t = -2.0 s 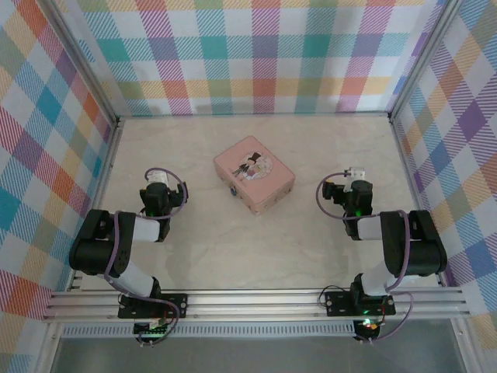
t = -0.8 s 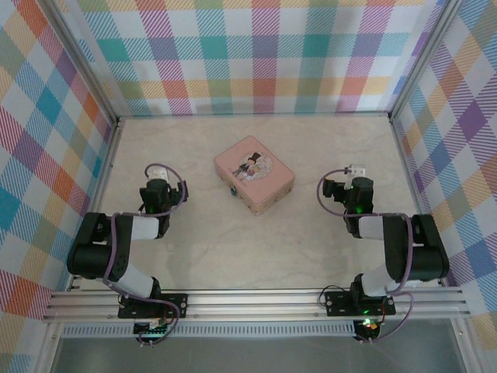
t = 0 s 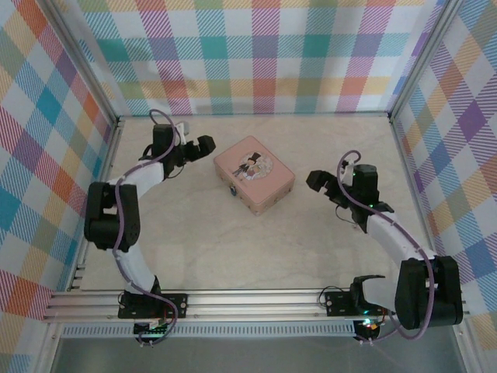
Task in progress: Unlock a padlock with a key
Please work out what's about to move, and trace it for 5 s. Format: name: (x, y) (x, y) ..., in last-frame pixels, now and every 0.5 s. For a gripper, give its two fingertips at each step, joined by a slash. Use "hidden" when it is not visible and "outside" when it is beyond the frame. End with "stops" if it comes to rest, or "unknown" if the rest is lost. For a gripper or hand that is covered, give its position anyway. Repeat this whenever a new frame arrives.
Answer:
pink tin box: (254, 175) (256, 179) (256, 182) (249, 181) (246, 181) stops
small blue padlock: (234, 191) (240, 198) (245, 204) stops
robot's left gripper: (194, 148)/(213, 142) (221, 150)/(235, 146) (225, 174)/(238, 171) (212, 185)/(229, 181) (210, 183)/(227, 178) (195, 176)/(218, 169) (186, 177)/(207, 166) (227, 192)/(249, 190) (235, 195)/(257, 195) stops
robot's right gripper: (310, 175)/(327, 185) (290, 190)/(306, 200) (285, 171)/(298, 181) (270, 161)/(283, 169) (267, 159)/(281, 167) (268, 163)/(284, 171) (298, 153)/(318, 163) (345, 190)/(361, 202) (347, 215)/(359, 224) (350, 221)/(361, 229) (354, 224)/(355, 225)

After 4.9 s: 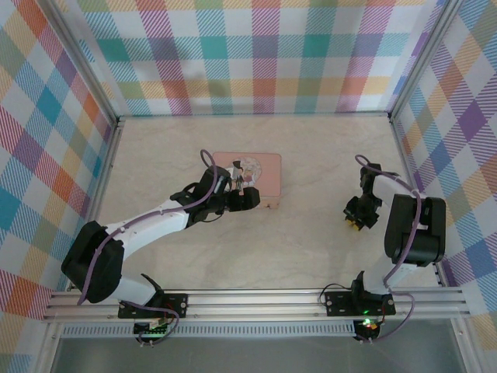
small silver keys on a ring: (355, 227) hidden hidden (290, 127) (262, 145) (254, 151) (252, 154) (252, 155) (250, 156) (249, 156) (247, 159)
robot's left gripper: (235, 196)/(257, 195) (234, 196)/(256, 195) (234, 185)/(256, 183) (210, 159)/(233, 152) (205, 144)/(226, 136) (229, 138)/(241, 136) (245, 143)/(255, 143) (247, 147)/(252, 147) (248, 149)/(248, 149) (246, 147)/(247, 147) (244, 150)/(244, 150)
robot's right gripper: (353, 223)/(356, 225) (353, 220)/(353, 220) (334, 175)/(335, 175) (298, 137)/(299, 136) (260, 151)/(261, 150) (259, 154)/(259, 153) (253, 159)/(253, 158) (254, 158)/(254, 158) (254, 160)/(255, 159) (268, 163)/(282, 147) (277, 149)/(295, 145)

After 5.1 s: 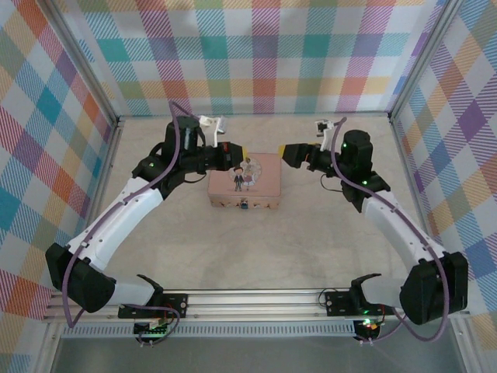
small silver keys on a ring: (247, 159) (252, 156) (258, 153) (259, 153) (259, 154) (260, 155) (262, 147) (268, 129) (264, 123) (260, 116) (258, 118)
robot's left gripper: (244, 150)/(244, 150) (248, 144)/(248, 144) (253, 140)/(253, 140) (254, 140)/(255, 140) (254, 140)/(255, 140) (254, 140)/(254, 140) (237, 146)/(245, 144) (221, 151)/(235, 145) (216, 126)/(230, 118) (226, 108)/(238, 96) (242, 117)/(252, 105)
robot's right gripper: (280, 147)/(295, 145) (282, 139)/(283, 142) (266, 146)/(264, 146) (263, 144)/(261, 144) (260, 147)/(259, 147) (260, 148)/(260, 148) (264, 144)/(264, 144) (270, 128)/(271, 128) (256, 124)/(256, 124) (265, 115)/(266, 114) (261, 119)/(262, 118)

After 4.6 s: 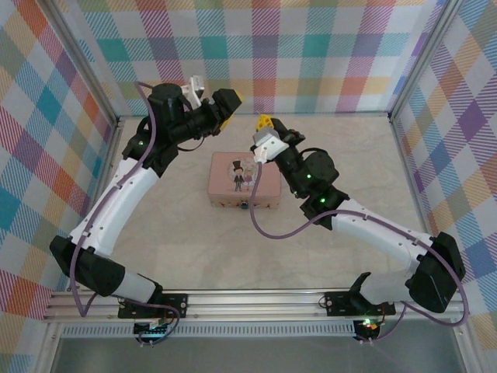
small silver keys on a ring: (259, 115) (257, 119) (255, 124) (253, 126) (250, 132) (244, 147) (251, 157) (262, 156) stops
robot's left gripper: (229, 109)/(241, 97) (244, 117)/(254, 105) (251, 112)/(257, 105) (256, 114)/(256, 114) (247, 113)/(247, 113) (238, 136)/(238, 136) (251, 140)/(251, 140) (264, 139)/(264, 139) stops
robot's right gripper: (264, 115)/(265, 115) (261, 120)/(262, 119) (257, 124)/(258, 124) (256, 125)/(257, 125) (264, 132)/(282, 118) (289, 144)/(303, 141) (278, 152)/(281, 156) (272, 148)/(271, 151) (266, 150)/(265, 151) stops

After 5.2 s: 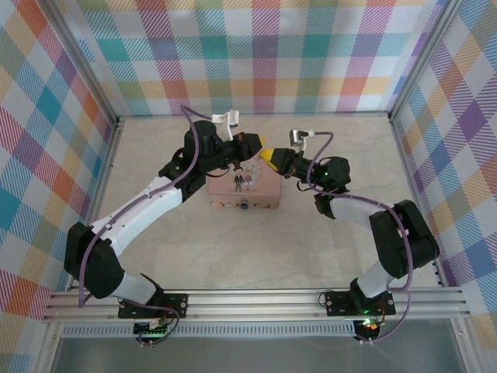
pink tin box: (245, 180) (245, 180) (245, 180) (245, 180) (245, 180) (245, 180) (254, 177) (256, 176) (256, 176) (258, 176) (266, 173)
small blue padlock: (244, 205) (244, 205) (244, 205) (244, 205) (244, 205) (244, 205) (248, 201) (250, 200) (250, 200) (252, 199) (259, 197)
small silver keys on a ring: (260, 159) (260, 159) (260, 159) (265, 158) (286, 156) (297, 177) (298, 184) hidden hidden hidden hidden
robot's left gripper: (263, 137)/(263, 137) (257, 137)/(260, 137) (259, 138)/(259, 138) (245, 142)/(256, 140) (193, 163)/(214, 154) (207, 173)/(226, 163) (225, 156)/(241, 147) (208, 171)/(230, 163) (227, 192)/(249, 194) (243, 194)/(263, 200) (255, 194)/(271, 201)
robot's right gripper: (262, 151)/(262, 151) (263, 151)/(262, 152) (263, 152)/(263, 152) (267, 152)/(267, 152) (289, 151)/(289, 151) (302, 178)/(302, 178) (300, 184)/(301, 184) (297, 154)/(298, 154) (287, 139)/(288, 139) (285, 142)/(285, 142) (281, 143)/(282, 143)

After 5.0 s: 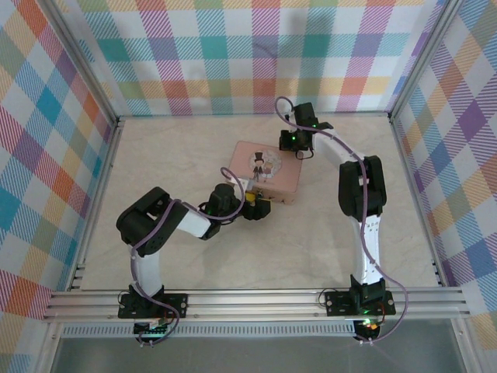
pink tin box: (266, 173) (267, 174) (268, 175) (269, 176) (271, 177) (272, 179) (275, 180) (276, 179) (276, 179) (273, 176) (269, 174)
small blue padlock: (259, 197) (262, 198) (264, 199) (266, 200) (267, 201) (268, 202) (270, 203) (271, 202) (271, 202) (269, 199) (264, 197)
robot's left gripper: (256, 194)/(272, 201) (262, 195)/(275, 202) (266, 198)/(275, 204) (265, 199)/(274, 205) (262, 197)/(275, 203) (268, 201)/(274, 206) (271, 203)/(278, 207) (271, 201)/(278, 206) (271, 201)/(278, 206) (272, 200)/(280, 205) (266, 197)/(273, 200)
robot's right gripper: (281, 143)/(282, 143) (281, 142)/(281, 142) (280, 143)/(281, 143) (280, 145)/(280, 145) (280, 144)/(280, 144) (279, 145)/(280, 145) (279, 146)/(280, 146) (290, 139)/(291, 139) (327, 161)/(327, 161) (315, 165)/(315, 165) (311, 165)/(312, 165)

